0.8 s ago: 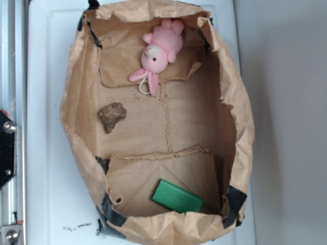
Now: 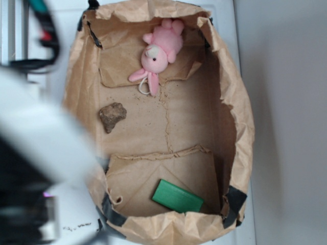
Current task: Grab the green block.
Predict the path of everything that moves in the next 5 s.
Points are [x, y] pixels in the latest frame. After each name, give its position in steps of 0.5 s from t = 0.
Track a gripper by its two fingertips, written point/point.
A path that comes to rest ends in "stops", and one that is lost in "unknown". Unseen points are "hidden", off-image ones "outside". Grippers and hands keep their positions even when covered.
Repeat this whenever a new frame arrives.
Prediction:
black robot gripper: outside [175, 197]/[176, 102] [167, 190]/[168, 111] [163, 200]/[169, 136] [165, 197]/[173, 133] [169, 182]/[176, 122] [166, 203]/[174, 146] [169, 213]/[176, 161] [174, 212]/[181, 176] [177, 208]/[184, 185] [180, 185]/[186, 162]

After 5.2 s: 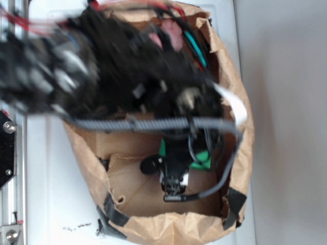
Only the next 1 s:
green block: [185, 153] [161, 134] [143, 111]
black robot gripper: [181, 165]/[187, 141] [157, 148]/[163, 121] [139, 126]/[145, 96]

